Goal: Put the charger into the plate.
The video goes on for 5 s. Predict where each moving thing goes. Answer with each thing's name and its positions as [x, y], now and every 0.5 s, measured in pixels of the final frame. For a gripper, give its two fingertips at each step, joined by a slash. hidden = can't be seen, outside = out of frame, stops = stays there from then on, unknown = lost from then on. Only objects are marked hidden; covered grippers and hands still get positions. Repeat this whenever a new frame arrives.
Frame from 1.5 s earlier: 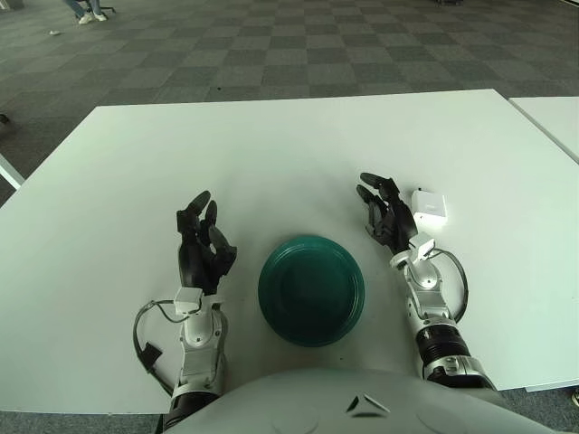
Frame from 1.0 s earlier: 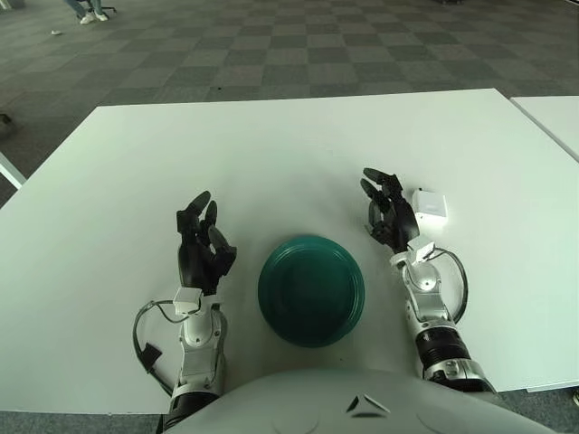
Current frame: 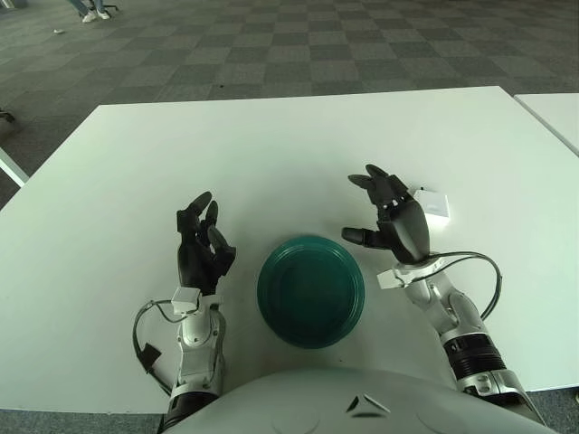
right gripper: [343, 233]/[348, 177] [356, 225]/[365, 172] [370, 216]/[382, 166] [384, 207]/[399, 161] [393, 203]/[409, 158] [403, 200]/[421, 157] [409, 195]/[428, 154] [405, 193]/[422, 153] [402, 192]/[416, 152] [399, 197]/[410, 155] [394, 205]/[403, 160]

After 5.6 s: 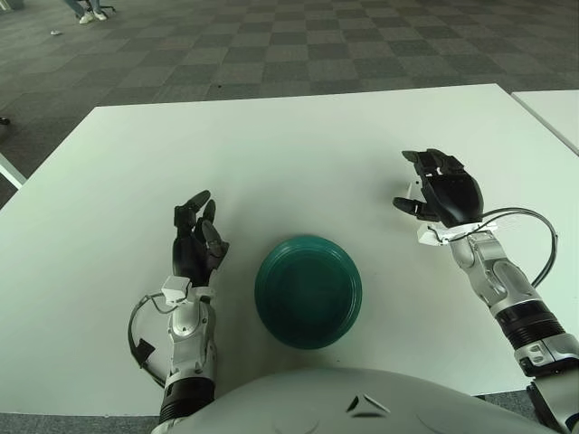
right gripper: [394, 201]/[403, 153] [394, 204]/[402, 158] [396, 207]/[404, 163] [397, 210]/[406, 168] [399, 213]/[407, 174] [402, 219]/[405, 179] [407, 224]/[404, 183] stops

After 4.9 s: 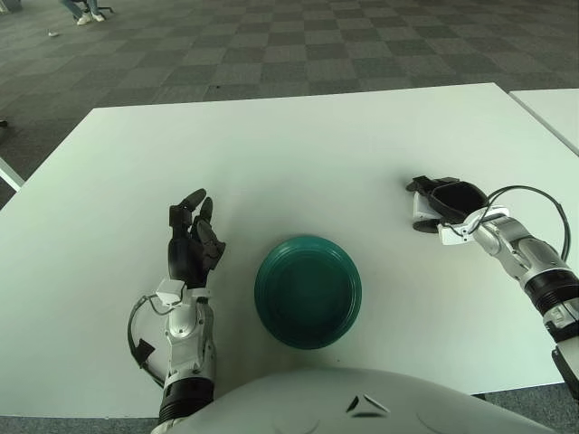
white charger: [430, 206] [428, 203] [430, 201] [432, 200] [435, 200] [438, 200] [438, 192] [425, 166] [402, 160] [372, 188] [344, 219]
left gripper: [201, 222]/[204, 190] [197, 221]/[201, 189] [197, 221]/[201, 189] [197, 221]/[201, 188] [195, 221]/[199, 188] [193, 221]/[197, 188] [191, 223]/[195, 188] [189, 223]/[194, 189] [190, 223]/[195, 188] [193, 223]/[198, 188] [198, 222]/[203, 187]
right gripper: [413, 225]/[406, 188] [406, 220]/[404, 184] [405, 217]/[406, 185] [404, 215]/[408, 186] [408, 215]/[412, 188] [412, 214]/[416, 189] [413, 207]/[416, 181] [400, 182]/[402, 152] [380, 181]/[376, 148] [355, 214]/[343, 180] [334, 251]/[313, 216]

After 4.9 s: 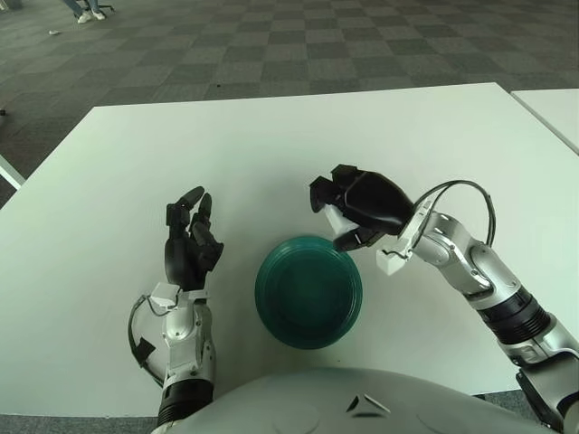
white charger: [346, 214] [333, 240] [332, 254] [340, 261] [344, 266] [340, 267] [332, 271] [325, 275] [310, 282] [297, 288] [299, 288]
left gripper: [197, 222]/[203, 187] [202, 222]/[206, 188] [211, 222]/[213, 188] [220, 222]/[221, 188] [226, 221]/[226, 188] [228, 220]/[228, 187] [233, 220]/[231, 188] [237, 220]/[235, 188] [238, 219]/[234, 189] [234, 219]/[229, 190] [239, 218]/[236, 188]
right gripper: [335, 245]/[316, 210] [330, 273]/[302, 240] [332, 288]/[300, 256] [347, 296]/[308, 268] [355, 301]/[310, 274] [353, 300]/[304, 272] [352, 299]/[301, 267] [350, 299]/[297, 262] [350, 299]/[286, 259] [352, 301]/[272, 260] [350, 288]/[277, 240]

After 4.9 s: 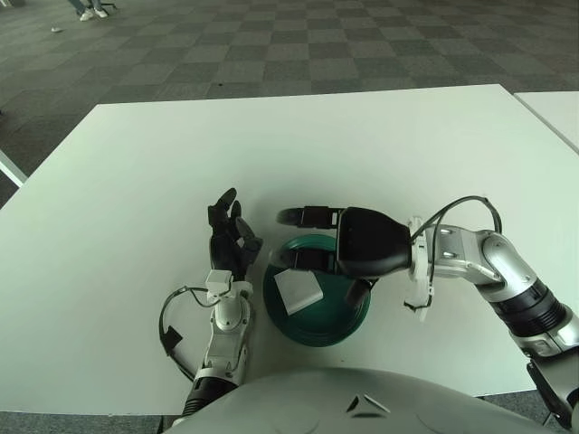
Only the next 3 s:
left gripper: [238, 218]/[234, 189] [244, 220]/[242, 184] [239, 237]/[238, 196] [234, 251]/[233, 206] [228, 258]/[227, 212] stops
right gripper: [350, 303]/[271, 259] [352, 231]/[305, 166] [371, 218]/[338, 171] [383, 210]/[358, 176] [387, 216]/[359, 182] [391, 216]/[362, 180] [394, 205]/[365, 171]

